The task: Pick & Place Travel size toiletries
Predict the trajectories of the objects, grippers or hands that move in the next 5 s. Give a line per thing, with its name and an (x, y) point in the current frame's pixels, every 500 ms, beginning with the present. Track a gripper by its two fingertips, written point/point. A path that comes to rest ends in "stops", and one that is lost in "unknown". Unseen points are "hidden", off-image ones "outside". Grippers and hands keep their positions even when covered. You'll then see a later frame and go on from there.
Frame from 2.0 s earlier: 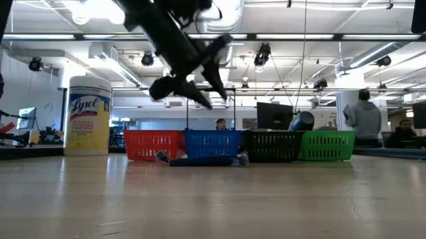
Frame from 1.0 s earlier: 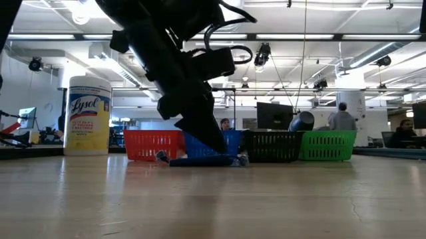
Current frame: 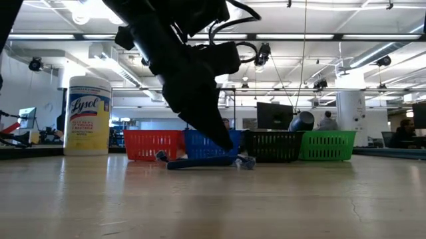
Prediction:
blue disposable razor: (211, 162) (216, 134) (221, 106) (224, 90) hidden hidden hidden hidden hidden hidden hidden
blue disposable razor: (194, 160) (194, 160) (194, 160) (194, 160) (194, 160) (194, 160) (194, 160) (194, 160) (196, 150) (218, 96) (218, 98)
robot's left gripper: (232, 142)/(235, 144) (224, 165)/(225, 169) (235, 137)/(237, 136) (216, 107)/(219, 105) (212, 124)/(221, 119) (236, 99)/(236, 92) (201, 133)/(198, 136) (199, 159)/(196, 164) (197, 167)/(196, 168) (234, 102)/(236, 100) (223, 102)/(225, 100)
robot's right gripper: outside outside outside outside (425, 37)/outside outside stops

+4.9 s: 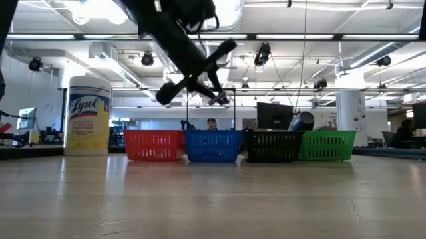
robot's left gripper: (225, 94)/(227, 93) (213, 115)/(223, 109) (219, 13)/outside outside outside outside outside outside stops
robot's right gripper: outside outside outside outside outside outside outside outside outside outside (374, 36)/(338, 46)

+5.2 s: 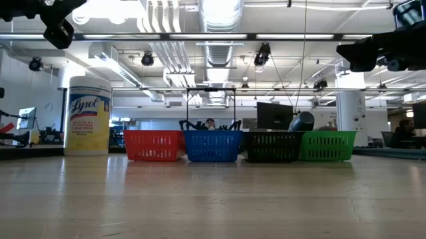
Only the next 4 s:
robot's left gripper: outside outside (86, 2)/outside (107, 38)/(100, 30) (109, 51)/(103, 46) stops

